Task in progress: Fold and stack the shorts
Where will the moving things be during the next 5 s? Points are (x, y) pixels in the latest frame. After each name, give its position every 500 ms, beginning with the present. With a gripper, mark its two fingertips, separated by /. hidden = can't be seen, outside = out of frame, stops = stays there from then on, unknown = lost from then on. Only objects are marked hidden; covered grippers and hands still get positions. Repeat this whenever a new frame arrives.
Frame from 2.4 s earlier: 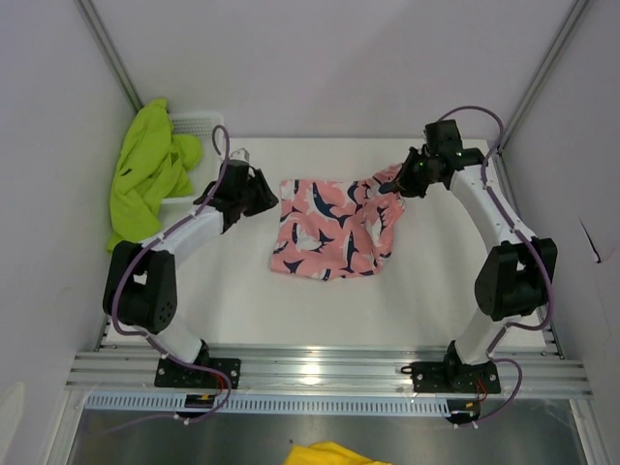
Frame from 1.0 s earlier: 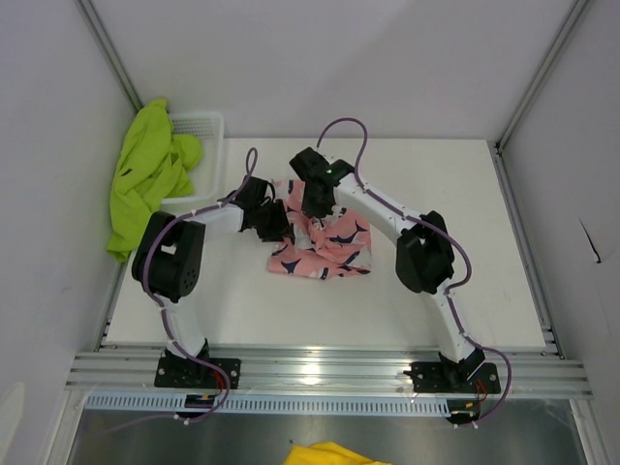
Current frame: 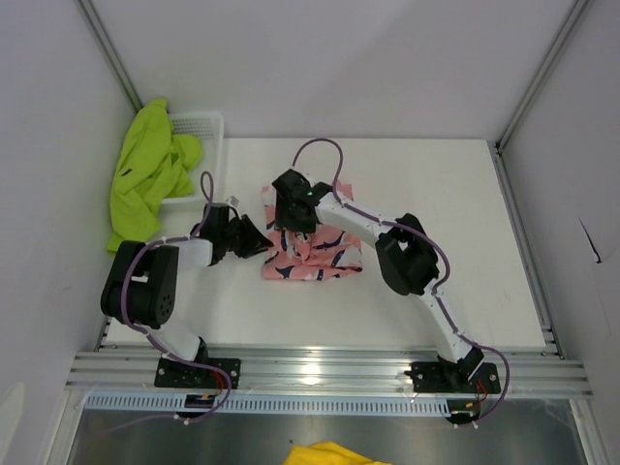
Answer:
robot's left gripper: (268, 247)/(272, 244) (268, 243)/(273, 239) (262, 238)/(267, 233) (273, 224)/(281, 218) (277, 224)/(287, 218) (260, 232)/(267, 226) stops
robot's right gripper: (281, 230)/(300, 232) (273, 211)/(290, 216) (293, 225)/(294, 226) (280, 254)/(280, 254) (280, 251)/(281, 251) (280, 232)/(281, 232) (276, 228)/(277, 229) (288, 199)/(304, 204) (337, 194)/(357, 202) (332, 200)/(345, 209) (330, 205)/(333, 207)

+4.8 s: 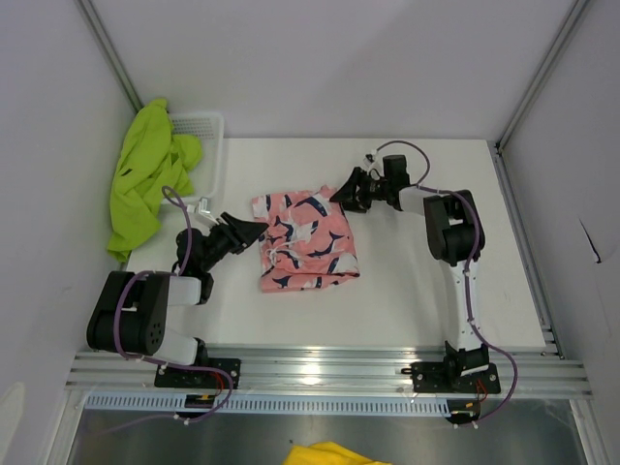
pink shark-print shorts: (306, 241) (316, 237) (301, 251) (273, 267) (270, 267) (266, 265) (286, 262) (314, 258) (341, 254) (366, 250) (378, 260)
robot's left gripper: (261, 228)/(267, 223) (261, 228)/(267, 224) (261, 228)/(267, 223) (261, 226)/(267, 221) (258, 230)/(268, 226) (251, 238)/(263, 233) (248, 246)/(262, 240) (254, 248)/(268, 243) stops
robot's right gripper: (330, 201)/(338, 207) (348, 210)/(348, 210) (304, 274)/(324, 287) (336, 279)/(362, 289) (299, 275)/(319, 284) (294, 279)/(304, 281) (342, 264)/(342, 264) (404, 245)/(420, 251) (399, 215)/(429, 222) (323, 213)/(352, 208) (314, 221)/(340, 209)

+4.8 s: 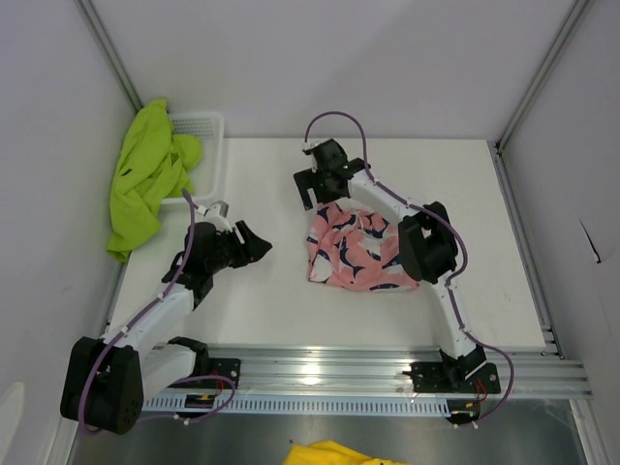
pink shark-print shorts: (366, 250) (396, 276) (424, 299) (429, 297) (430, 295) (432, 295) (441, 289) stops
robot's left gripper: (255, 250)/(270, 245) (255, 250)/(271, 245) (257, 250)/(273, 246) (257, 249)/(273, 245) (257, 248)/(273, 244) (256, 250)/(272, 247) (257, 252)/(273, 248) (257, 253)/(273, 249) (282, 269)/(298, 269) (329, 297)/(346, 300) (371, 314)/(388, 318)
robot's right gripper: (307, 207)/(333, 197) (345, 249)/(369, 234) (386, 267)/(409, 246) (356, 223)/(391, 218) (364, 299)/(396, 310) (377, 297)/(405, 312) (386, 291)/(416, 303) (382, 288)/(414, 296) (382, 297)/(415, 304) (383, 275)/(415, 283) (385, 274)/(416, 283)

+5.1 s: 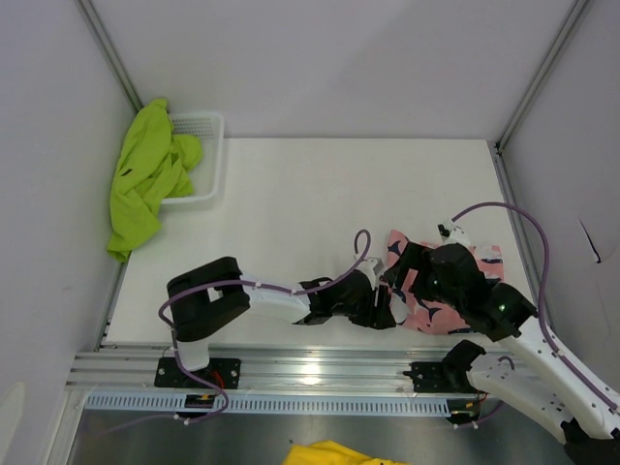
robot's left gripper: (378, 319)/(395, 323) (398, 324)/(413, 328) (381, 314)/(398, 318) (392, 305)/(409, 309) (399, 314)/(415, 319) (394, 321)/(409, 327) (394, 323)/(408, 328) (395, 326)/(407, 331) (394, 328)/(400, 331) (377, 319)/(394, 326) (300, 259)/(327, 259)
robot's right gripper: (386, 274)/(417, 282) (389, 276)/(420, 285) (389, 275)/(419, 284) (388, 276)/(419, 284) (389, 278)/(420, 286) (411, 273)/(421, 279) (415, 267)/(415, 267) (416, 270)/(416, 270) (412, 262)/(412, 262) (415, 256)/(415, 256) (396, 226)/(422, 239)

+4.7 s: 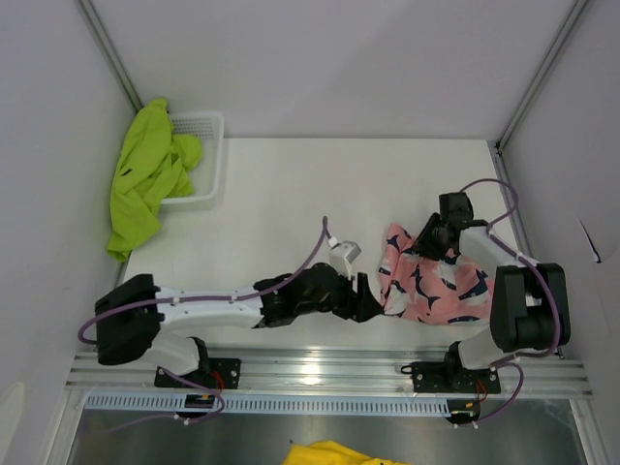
lime green shorts: (148, 176) (148, 176) (148, 176) (149, 175) (151, 173) (152, 171) (167, 171) (186, 171) (214, 209) (242, 263) (239, 263)
robot's left gripper: (364, 302)/(382, 308) (251, 236)/(280, 228) (163, 244)/(181, 215) (149, 249)/(160, 217) (139, 244)/(142, 211) (139, 222)/(140, 212) (128, 208)/(128, 208) (142, 115)/(142, 115) (146, 117)/(146, 117) (214, 155)/(226, 145) (175, 197)/(189, 177)
robot's right gripper: (412, 248)/(420, 253) (387, 226)/(413, 237) (368, 248)/(394, 255) (380, 248)/(408, 258) (376, 239)/(402, 245) (376, 239)/(403, 245) (377, 240)/(403, 247) (377, 241)/(403, 247) (377, 240)/(403, 247) (348, 253)/(372, 251) (266, 287)/(290, 267)

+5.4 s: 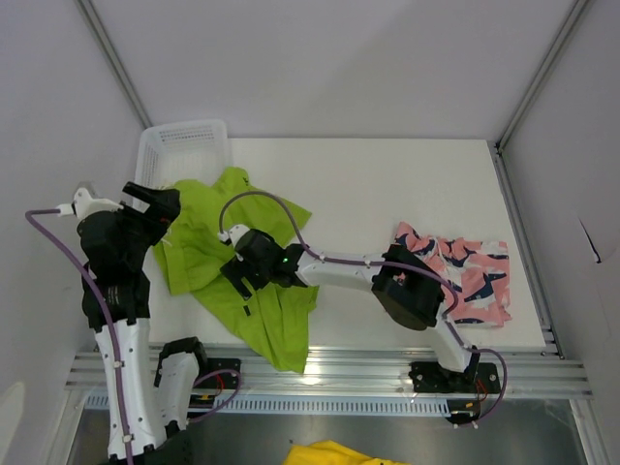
lime green shorts: (239, 263) (244, 253) (279, 247) (352, 274) (358, 276) (358, 276) (341, 279) (295, 290) (281, 298) (276, 300) (276, 300)
white plastic basket: (183, 169) (183, 169) (183, 169) (183, 169) (182, 169) (175, 162) (170, 163) stops
robot's left gripper: (154, 217)/(175, 191) (147, 224)/(171, 198) (153, 221)/(178, 197) (194, 217)/(211, 192) (234, 206)/(248, 180) (215, 190)/(231, 164) (217, 195)/(238, 171) (170, 202)/(193, 179) (192, 229)/(220, 213) (216, 251)/(245, 241) (270, 266)/(303, 277)
robot's right gripper: (240, 290)/(261, 269) (248, 274)/(248, 274) (308, 175)/(308, 175) (310, 233)/(310, 233) (313, 246)/(313, 246) (314, 252)/(314, 252) (295, 260)/(295, 260) (274, 245)/(274, 245) (281, 247)/(304, 238) (305, 288)/(329, 279) (348, 308)/(367, 306)

